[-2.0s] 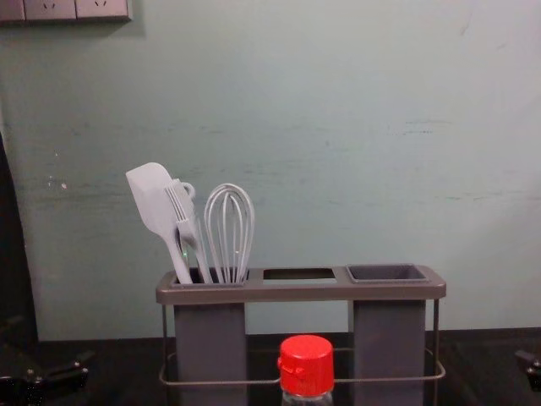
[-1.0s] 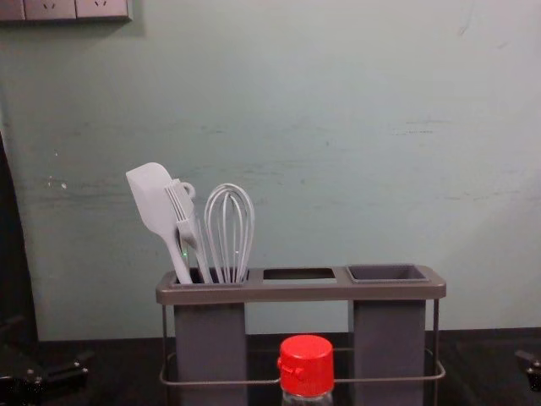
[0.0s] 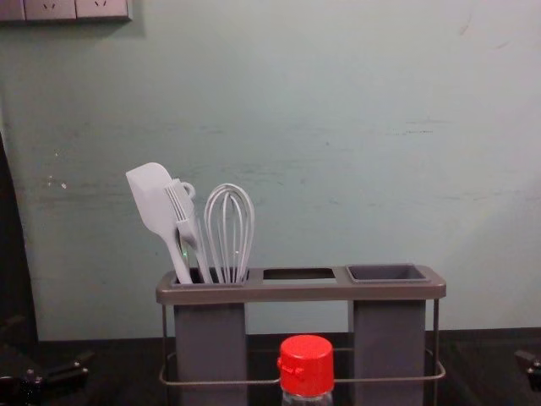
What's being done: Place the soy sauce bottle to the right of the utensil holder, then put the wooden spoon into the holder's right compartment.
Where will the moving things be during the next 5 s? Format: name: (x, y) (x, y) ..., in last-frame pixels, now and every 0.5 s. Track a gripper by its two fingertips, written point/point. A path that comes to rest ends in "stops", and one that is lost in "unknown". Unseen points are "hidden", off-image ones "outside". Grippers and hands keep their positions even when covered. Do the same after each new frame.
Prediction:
soy sauce bottle with red cap: (306, 386) (306, 386) (306, 386) (306, 386) (306, 386) (306, 386) (306, 386) (306, 386) (306, 386) (310, 383) (315, 377)
robot's right gripper: (523, 361)/outside (528, 326)/outside outside outside outside/(463, 323) outside/(380, 344) outside/(326, 342) (253, 389)/(300, 331) (250, 391)/(298, 333) (259, 376)/(289, 341) (265, 366)/(284, 343)

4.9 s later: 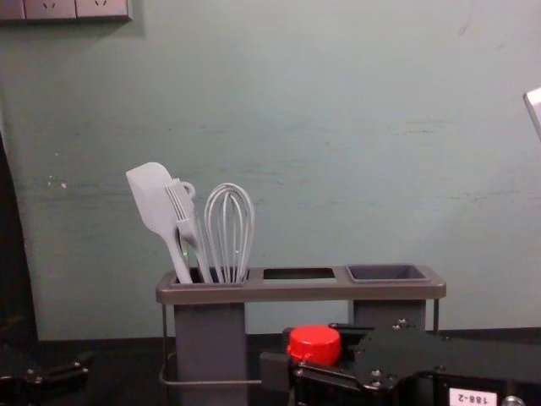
soy sauce bottle with red cap: (314, 381) (322, 363) (494, 340) hidden hidden (516, 334) (505, 340) (495, 341) (489, 342) (487, 343) (486, 346)
robot's right gripper: (267, 369)/(286, 347) (268, 327)/(288, 303) (436, 276)/(452, 254) outside outside (495, 254)/(514, 245) (471, 268)/(490, 260) (463, 272)/(482, 263) (456, 269)/(475, 262) (455, 274)/(473, 266) (446, 276)/(481, 261)

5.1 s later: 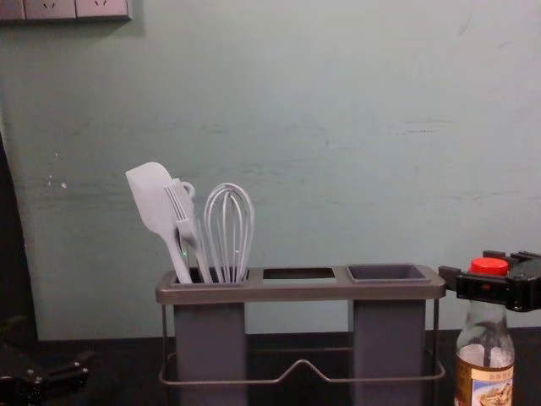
robot's right gripper: (444, 278)/(484, 261) (451, 250)/(500, 229) (453, 214)/(504, 190) (440, 231)/(483, 198) (388, 380)/(434, 333) outside outside outside outside outside outside

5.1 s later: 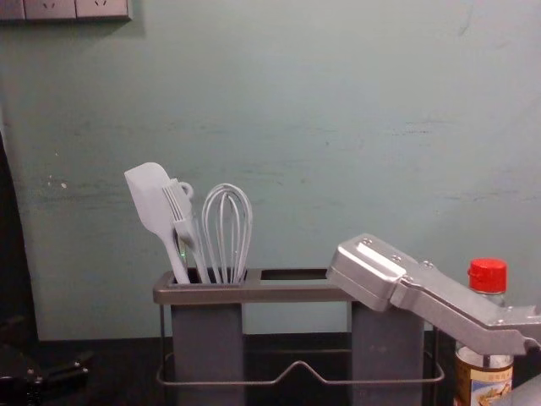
wooden spoon: hidden hidden hidden hidden hidden (424, 259) (419, 182) (393, 139) (371, 132) (361, 139) (362, 164)
robot's right gripper: outside outside outside outside/(358, 379) (328, 326)/(376, 270) (352, 192)/(406, 150) (353, 108)/(407, 76) (335, 67)/(384, 42) (314, 67)/(361, 44) (310, 83)/(356, 60) (312, 113)/(356, 88)

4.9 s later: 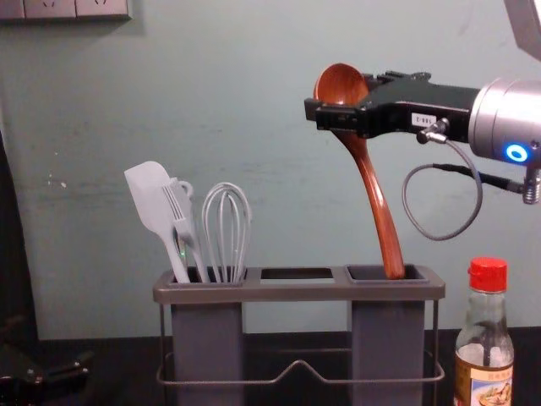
wooden spoon: (360, 159) (368, 183) (370, 180) (382, 185) (381, 222) (376, 244) (377, 261) (380, 268) (378, 269) (367, 272) (363, 272)
robot's right gripper: (311, 109)/(356, 84) (316, 134)/(359, 109) (329, 135)/(371, 111) (347, 142)/(389, 117) (347, 177)/(388, 153) (336, 206)/(377, 181) (341, 220)/(381, 193) (344, 229)/(384, 200) (344, 231)/(384, 202) (342, 235)/(388, 201) (356, 215)/(407, 180)

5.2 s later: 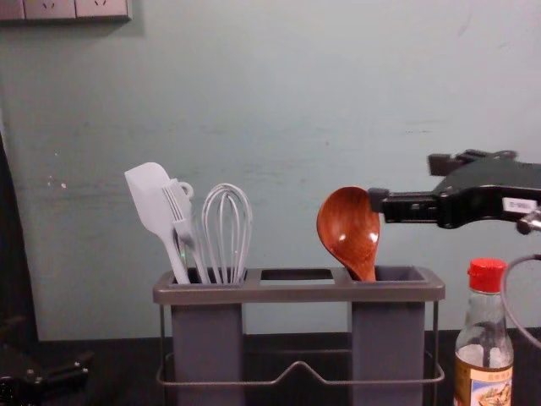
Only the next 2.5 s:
robot's right gripper: (374, 201)/(430, 165) (445, 231)/(516, 191) (492, 318)/outside (488, 397)/outside (485, 403)/outside (485, 403)/outside

